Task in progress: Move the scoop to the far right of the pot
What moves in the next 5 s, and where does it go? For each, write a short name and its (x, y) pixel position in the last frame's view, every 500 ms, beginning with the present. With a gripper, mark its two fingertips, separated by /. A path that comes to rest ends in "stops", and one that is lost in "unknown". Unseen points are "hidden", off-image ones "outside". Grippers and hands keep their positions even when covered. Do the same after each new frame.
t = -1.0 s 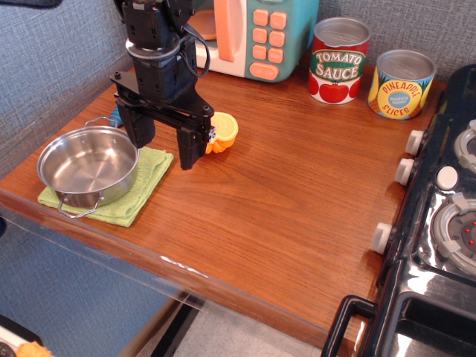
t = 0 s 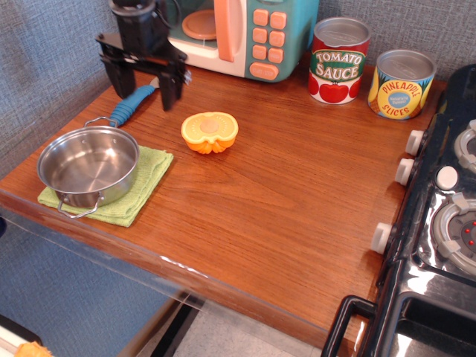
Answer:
blue-handled fork: (141, 95) (141, 95) (141, 95) (138, 94) (128, 89) (140, 61) (184, 94) (252, 160) (286, 226) (290, 225) (291, 225)
black robot gripper: (125, 97)/(169, 109) (116, 94)/(156, 102) (118, 98)/(153, 104) (129, 96)/(149, 102) (118, 91)/(138, 96) (128, 67)/(149, 72) (172, 100)/(196, 106) (241, 164)/(267, 172) (274, 228)/(300, 237) (276, 227)/(308, 237) (247, 199)/(304, 213)

